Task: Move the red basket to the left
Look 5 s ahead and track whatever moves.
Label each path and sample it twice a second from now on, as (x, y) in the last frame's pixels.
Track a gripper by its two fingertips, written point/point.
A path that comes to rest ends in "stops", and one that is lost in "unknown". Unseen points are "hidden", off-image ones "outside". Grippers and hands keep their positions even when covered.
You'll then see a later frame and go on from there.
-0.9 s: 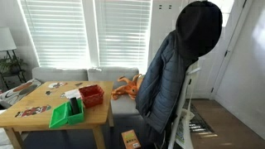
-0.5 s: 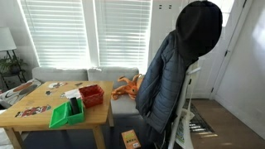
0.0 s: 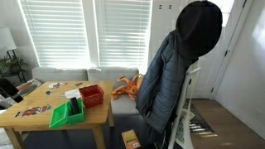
red woven basket: (92, 96) (92, 96) (92, 96) (92, 96) (92, 96) (92, 96) (92, 96) (92, 96) (92, 95) (93, 94) (93, 84)
gripper: (20, 101)/(9, 97) (54, 93)/(44, 89) (69, 87)/(58, 84) (76, 86)/(65, 83) (80, 88)/(72, 84) (88, 90)/(82, 85) (91, 89)/(86, 84) (90, 91)/(87, 87) (89, 91)/(89, 90) (90, 89)/(90, 88) (89, 78)/(89, 78)

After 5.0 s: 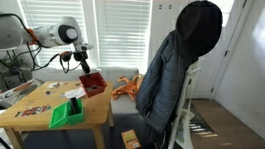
red woven basket: (93, 84) (82, 77) (75, 78) (69, 80) (62, 83) (53, 89) (44, 94) (43, 98) stops
gripper: (89, 78)/(89, 78) (80, 69)/(80, 69) (71, 71)/(71, 71) (69, 74)/(69, 74) (68, 76)/(68, 76) (57, 82)/(58, 82) (52, 87)/(53, 86) (51, 91)/(52, 91) (52, 85)/(59, 84) (41, 72)/(50, 70) (35, 58)/(38, 56)

